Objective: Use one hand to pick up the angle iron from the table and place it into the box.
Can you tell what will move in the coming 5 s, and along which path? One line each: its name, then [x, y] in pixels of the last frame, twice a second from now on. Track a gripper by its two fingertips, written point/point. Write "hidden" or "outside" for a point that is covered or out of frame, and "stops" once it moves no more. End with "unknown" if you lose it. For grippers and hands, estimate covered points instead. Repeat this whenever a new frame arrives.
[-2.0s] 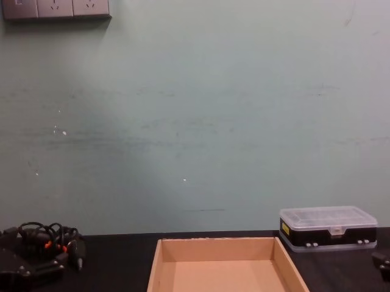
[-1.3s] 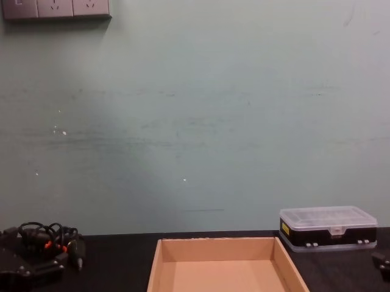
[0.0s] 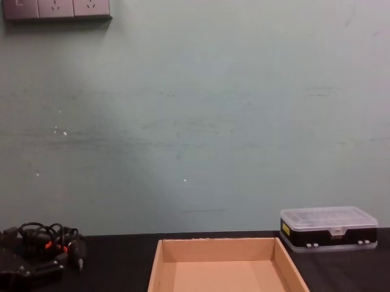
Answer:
robot's right gripper: outside outside outside outside outside outside outside outside outside [311, 239]/[324, 223] [266, 237]/[280, 224]

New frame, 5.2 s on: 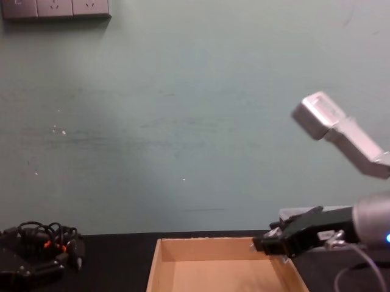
small silver angle bracket: [271, 245] [259, 251] [256, 265] [259, 274] stops
robot's right gripper: [256, 245]/[270, 233] [242, 252]/[256, 240] [239, 253]/[253, 241] [234, 258]/[259, 237] [234, 260]/[264, 233] [264, 261]/[294, 232] outside/[355, 280] outside outside outside outside

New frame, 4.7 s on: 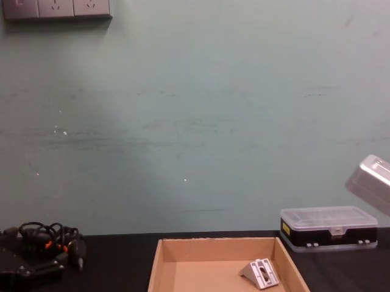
silver angle bracket: hidden hidden hidden [296, 291] [267, 280] [235, 266] [219, 272] [218, 276] stops
robot's right gripper: outside outside outside outside [266, 265]/[270, 261] [233, 253]/[236, 250] [221, 261]/[224, 258] [220, 265]/[224, 263] [216, 267]/[226, 260] [207, 275]/[233, 255] [204, 277]/[237, 252]

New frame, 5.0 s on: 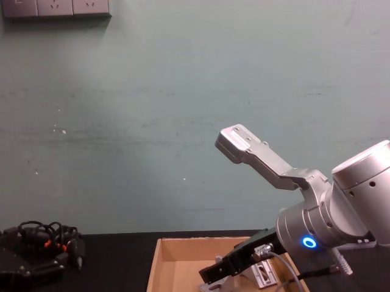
robot's right gripper: [204, 277]/[237, 252] [205, 267]/[238, 241] [226, 263]/[259, 237] outside/[256, 266] outside outside outside outside outside outside outside

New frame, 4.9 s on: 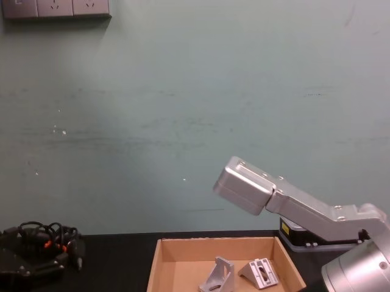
silver angle bracket: hidden hidden hidden [216, 288] [250, 271] [260, 279] [258, 284] [256, 288] stops
robot's right gripper: outside outside outside outside/[220, 270] [244, 270]/[254, 252] [251, 278]/[261, 261] [249, 287]/[259, 270] [247, 290]/[258, 273] outside/[259, 270] outside/[264, 264] [239, 277]/[263, 243]

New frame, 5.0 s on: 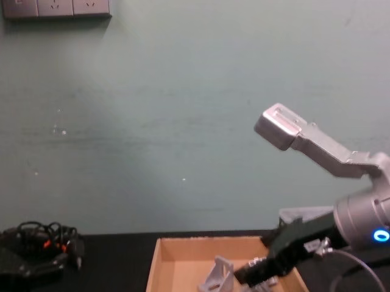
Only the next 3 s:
robot's right gripper: [239, 277]/[263, 243] [246, 247]/[274, 215] [250, 233]/[283, 201] [278, 221]/[320, 191] [282, 223]/[324, 194] stops

